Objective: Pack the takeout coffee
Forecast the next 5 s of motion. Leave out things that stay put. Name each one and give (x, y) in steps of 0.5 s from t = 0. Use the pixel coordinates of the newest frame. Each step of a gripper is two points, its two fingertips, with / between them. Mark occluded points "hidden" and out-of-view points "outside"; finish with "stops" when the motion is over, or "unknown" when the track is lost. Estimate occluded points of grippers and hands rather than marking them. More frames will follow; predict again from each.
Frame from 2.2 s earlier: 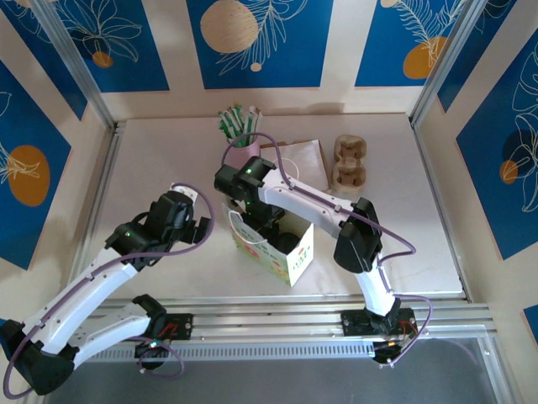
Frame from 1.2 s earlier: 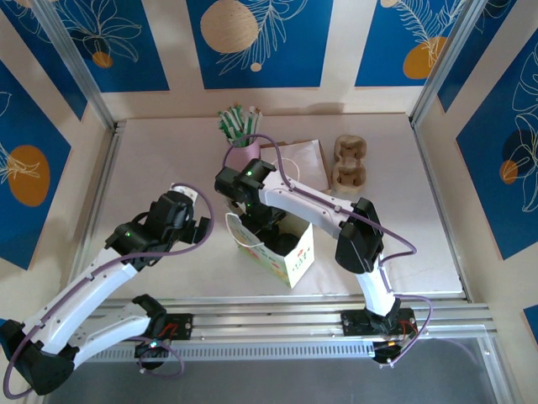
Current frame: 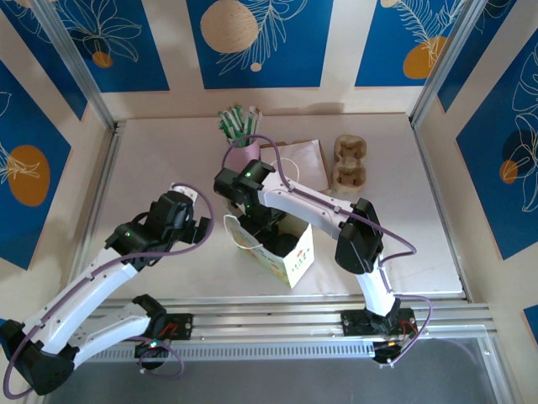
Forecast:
green coffee cup with black lid: (266, 235) (266, 235) (266, 234) (262, 228) (259, 221) (257, 216) (259, 217) (264, 224) (267, 230) stops
robot's right gripper: (256, 240)/(274, 224) (256, 239)/(274, 224) (257, 239)/(274, 224) (257, 237)/(274, 221) (252, 229)/(270, 213) (247, 218)/(265, 202) (248, 217)/(266, 201) (257, 227)/(274, 211) (259, 234)/(276, 218) stops

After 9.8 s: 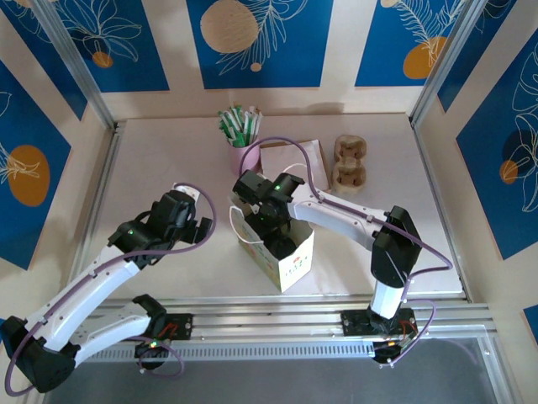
robot's right gripper: (256, 235)/(273, 223) (256, 235)/(273, 223) (255, 235)/(273, 223) (254, 235)/(273, 223) (253, 235)/(273, 221) (252, 238)/(278, 221) (255, 239)/(281, 220) (254, 230)/(281, 210) (251, 217)/(280, 196) (259, 204)/(290, 182) (287, 187)/(320, 172)

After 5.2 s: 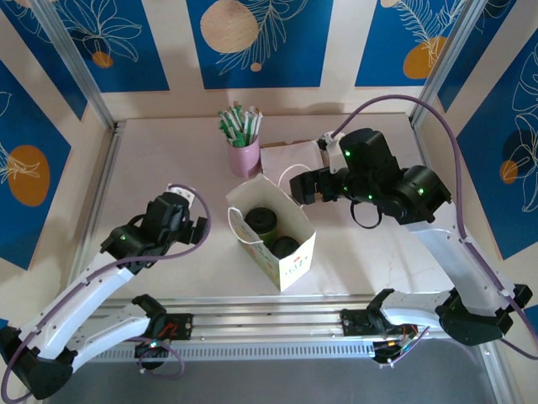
green wrapped straw: (235, 131) (235, 131) (235, 131) (235, 131) (235, 131) hidden hidden hidden hidden (239, 129) (226, 108)
green wrapped straw: (230, 130) (230, 130) (230, 130) (230, 130) (230, 130) hidden hidden hidden hidden (235, 129) (214, 111)
robot's left gripper: (166, 208)/(199, 219) (162, 195)/(198, 204) (170, 168)/(206, 177) (193, 123)/(220, 127) (227, 135)/(247, 138) (234, 135)/(250, 139) (239, 134)/(250, 137) (240, 136)/(247, 138) (242, 134)/(242, 134) (235, 115)/(235, 115) (217, 93)/(217, 93)
robot's right gripper: (295, 184)/(328, 173) (315, 178)/(346, 174) (330, 175)/(360, 177) (325, 169)/(353, 172) (324, 170)/(351, 172) (323, 172)/(351, 173) (323, 175)/(351, 175) (323, 180)/(350, 180) stops

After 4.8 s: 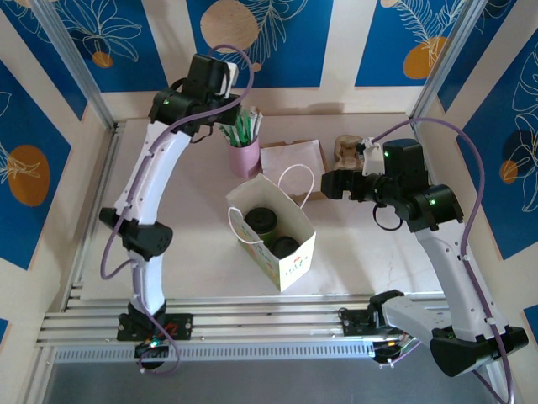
green wrapped straw: (238, 122) (208, 88) (242, 134) (253, 176) (260, 208) (262, 224) (265, 237) stops
green wrapped straw: (230, 122) (188, 95) (220, 139) (231, 179) (239, 208) (248, 222) (255, 231) hidden hidden hidden hidden
white paper napkin: (294, 168) (294, 168) (294, 168) (294, 168) (294, 168) (294, 168) (294, 168) (294, 168) (295, 166) (296, 163) (299, 150)
robot's left gripper: (230, 106)/(230, 106) (186, 78)/(186, 78) (209, 120)/(209, 120) (216, 168)/(216, 168) (236, 183)/(236, 183) (249, 193)/(252, 194) (237, 176)/(261, 186) (180, 166)/(217, 183) (165, 184)/(203, 198) (164, 186)/(202, 200) (164, 188)/(202, 202)
robot's right gripper: (324, 181)/(352, 180) (326, 179)/(354, 179) (325, 178)/(353, 177) (325, 178)/(353, 177) (322, 179)/(349, 179) (315, 180)/(342, 180) (305, 173)/(331, 177) (292, 168)/(316, 169) (292, 176)/(308, 174) (298, 175)/(302, 174) (304, 152)/(304, 152)

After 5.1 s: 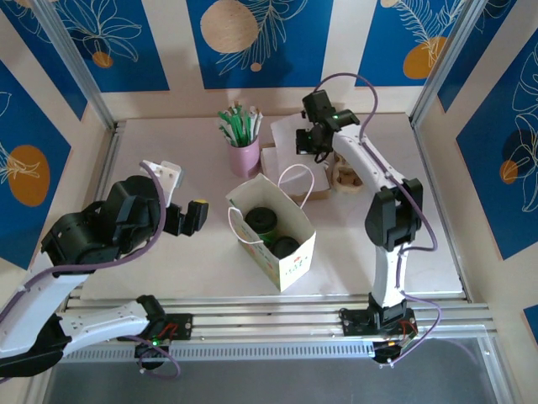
white paper napkin: (300, 146) (323, 128) (295, 174) (270, 208) (269, 211) (272, 217) stops
robot's left gripper: (165, 188)/(202, 202) (170, 190)/(207, 205) (167, 194)/(204, 208) (165, 199)/(201, 212) (171, 201)/(207, 213) (175, 201)/(210, 214) (173, 201)/(208, 214) (167, 203)/(203, 216) (164, 208)/(199, 221) stops
robot's right gripper: (306, 148)/(307, 148) (340, 122)/(340, 122) (305, 185)/(305, 185) (283, 209)/(283, 209) (278, 218)/(285, 214) (272, 214)/(286, 207) (308, 152)/(326, 151) (288, 161)/(309, 161) (284, 173)/(303, 171) (292, 172)/(301, 171) (295, 170)/(298, 170)

